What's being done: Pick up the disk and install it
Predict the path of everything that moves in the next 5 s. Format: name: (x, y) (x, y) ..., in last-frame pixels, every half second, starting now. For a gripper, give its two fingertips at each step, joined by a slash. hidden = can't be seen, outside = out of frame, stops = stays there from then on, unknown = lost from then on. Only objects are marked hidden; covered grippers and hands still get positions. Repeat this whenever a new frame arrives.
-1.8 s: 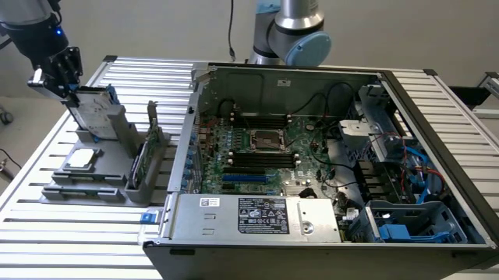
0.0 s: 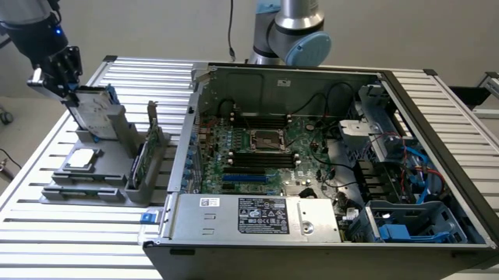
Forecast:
hard disk in blue caddy: (98, 114) (97, 110) (94, 105) (90, 97) (87, 89) (83, 80) (81, 71) (80, 63) (82, 55) (85, 47) (90, 39)
black two-finger gripper: (73, 106)/(76, 100) (70, 101)/(74, 95) (67, 96)/(71, 90) (62, 87)/(66, 81) (57, 78)/(60, 72) (52, 69)/(56, 63) (49, 60)/(53, 54) (47, 51)/(51, 45) (48, 42)/(52, 36) (51, 32)/(55, 27) (56, 23)/(60, 18)

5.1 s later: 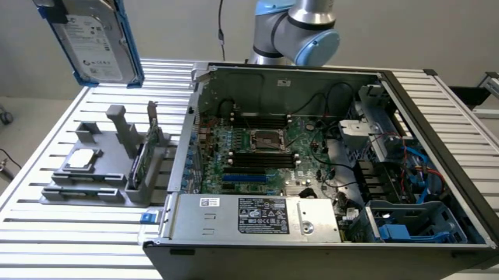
hard disk in blue caddy: (91, 37) (100, 33) (110, 32) (121, 33) (134, 35) (147, 38) (161, 41) (177, 45) (195, 49) (214, 53) (234, 58)
black two-finger gripper: (57, 21)/(61, 16) (65, 15)/(69, 10) (75, 13)/(79, 9) (87, 14)/(90, 10) (100, 17)/(103, 12) (115, 20)/(118, 15) (131, 23)/(133, 18) (148, 27)/(150, 22) (166, 31)/(168, 26) (184, 36)/(186, 30) (204, 40)/(205, 34)

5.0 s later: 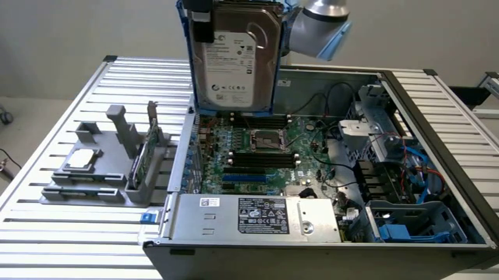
hard disk in blue caddy: (234, 58) (257, 63) (280, 68) (302, 73) (324, 79) (346, 86) (364, 94) (381, 103) (397, 114) (412, 125) (425, 136)
black two-finger gripper: (204, 40)/(205, 34) (228, 46)/(228, 40) (251, 52)/(250, 45) (273, 57)/(272, 50) (297, 63)/(295, 56) (321, 71)/(319, 63) (339, 81)/(336, 72) (355, 92)/(352, 83) (372, 104)/(368, 95) (389, 117)/(385, 107) (406, 128)/(401, 118)

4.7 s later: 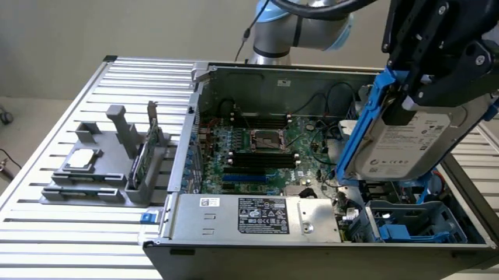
hard disk in blue caddy: (418, 130) (429, 140) (440, 150) (449, 158) (448, 161) (448, 164) (447, 166) stops
black two-finger gripper: (396, 122)/(391, 112) (413, 132)/(408, 122) (431, 142)/(425, 131) (444, 151)/(438, 140) (445, 154)/(439, 143) (445, 156)/(439, 145) (446, 159)/(439, 148) stops

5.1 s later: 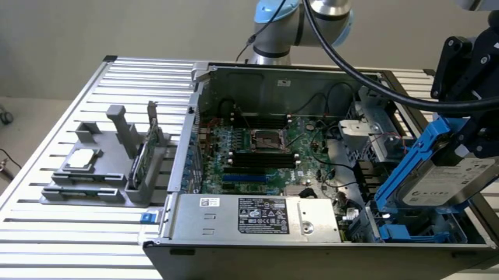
hard disk in blue caddy: (446, 170) (445, 170) (446, 170) (448, 170) (447, 173) (446, 176) (445, 179) (444, 181) stops
black two-finger gripper: (446, 163)/(440, 152) (445, 163)/(439, 152) (447, 164)/(441, 153) (450, 164)/(444, 153) (449, 167)/(443, 156) (449, 169)/(442, 158) (448, 171)/(442, 161) (447, 174)/(441, 163) stops

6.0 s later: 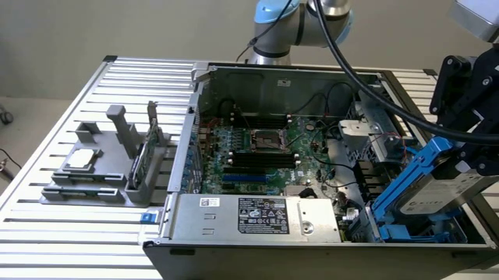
hard disk in blue caddy: (441, 185) (440, 186) (439, 188) (437, 189) (427, 198) (418, 206) (409, 215) (400, 224) (396, 227) stops
black two-finger gripper: (444, 177)/(438, 166) (444, 178)/(438, 167) (442, 179)/(436, 168) (441, 180)/(434, 169) (439, 184)/(429, 168) (437, 188)/(425, 168) (435, 191)/(420, 167) (433, 195)/(415, 167) (433, 198)/(412, 166) (434, 200)/(413, 166) (440, 201)/(422, 175)

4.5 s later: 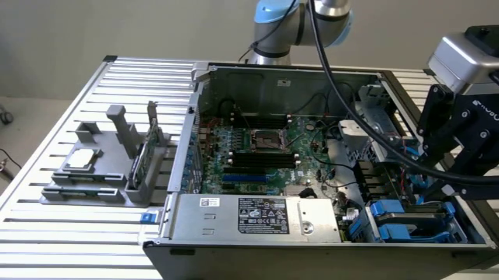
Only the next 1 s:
black two-finger gripper: (434, 200)/(413, 166) (440, 201)/(422, 175) (443, 202)/(426, 180)

